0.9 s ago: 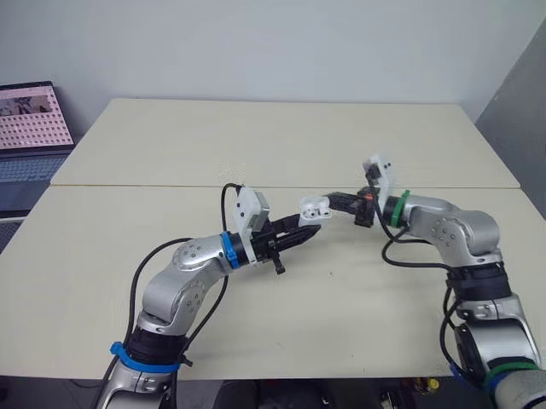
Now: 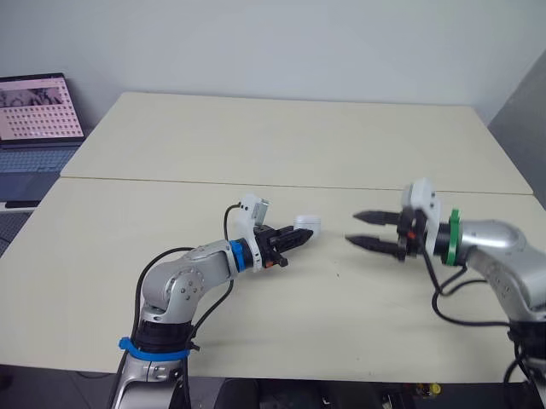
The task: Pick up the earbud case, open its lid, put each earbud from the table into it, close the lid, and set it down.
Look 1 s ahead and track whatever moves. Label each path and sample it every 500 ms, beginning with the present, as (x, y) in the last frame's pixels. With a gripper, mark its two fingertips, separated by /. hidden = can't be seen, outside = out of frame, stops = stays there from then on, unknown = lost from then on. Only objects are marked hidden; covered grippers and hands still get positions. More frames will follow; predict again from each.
white earbud case: (307, 227) (298, 236) (295, 239)
left gripper: (313, 232)/(305, 227) (310, 240)/(301, 234) (244, 234)/(222, 213)
right gripper: (353, 216)/(345, 238) (355, 225)/(342, 258) (355, 222)/(343, 256)

